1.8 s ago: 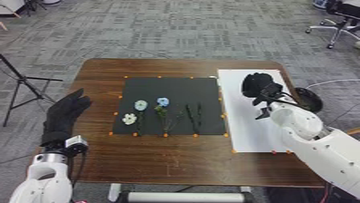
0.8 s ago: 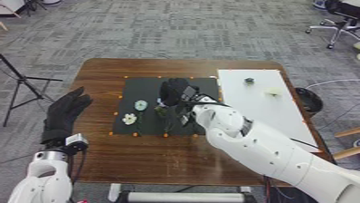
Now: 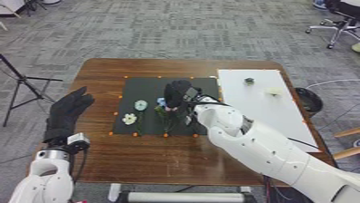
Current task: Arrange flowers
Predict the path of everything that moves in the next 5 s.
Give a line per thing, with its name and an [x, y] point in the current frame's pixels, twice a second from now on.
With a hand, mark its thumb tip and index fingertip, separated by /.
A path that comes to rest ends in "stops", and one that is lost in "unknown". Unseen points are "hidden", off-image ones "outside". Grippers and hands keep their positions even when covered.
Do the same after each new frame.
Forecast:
large cream-white flower: [273, 92] [273, 92] hidden [273, 92] [273, 92] hidden hidden hidden [196, 83] [187, 94] [190, 99]
right hand: [174, 107]/[167, 104] [171, 94]/[167, 86] [212, 68]/[211, 52] [267, 84]/[269, 70] [272, 94]/[272, 82] [265, 89]/[263, 80] [258, 82]/[255, 75] [252, 74]/[246, 70] [196, 84]/[190, 80] [187, 94]/[180, 91] [191, 98]/[184, 95]

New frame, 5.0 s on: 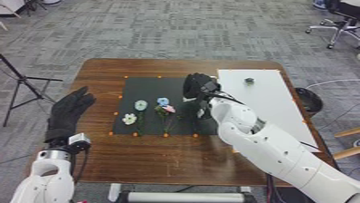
dark blue flower: [249, 81] hidden hidden hidden hidden [246, 85] [230, 92] [214, 102] [207, 112] [206, 114] [206, 115]
right hand: [191, 98]/[184, 95] [204, 86]/[199, 78] [217, 75]/[214, 61] [228, 74]/[226, 61] [238, 80]/[235, 71] [247, 86]/[244, 82] [232, 94]/[229, 89] [215, 105]/[213, 99] [206, 114]/[207, 108] [203, 112]/[206, 105] [203, 100]/[206, 92]

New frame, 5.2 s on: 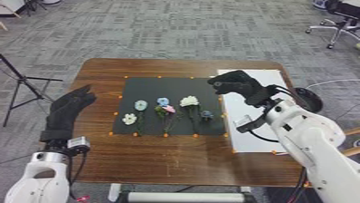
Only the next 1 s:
right hand: [216, 92]/[209, 82] [258, 75]/[268, 53] [245, 89]/[250, 73]

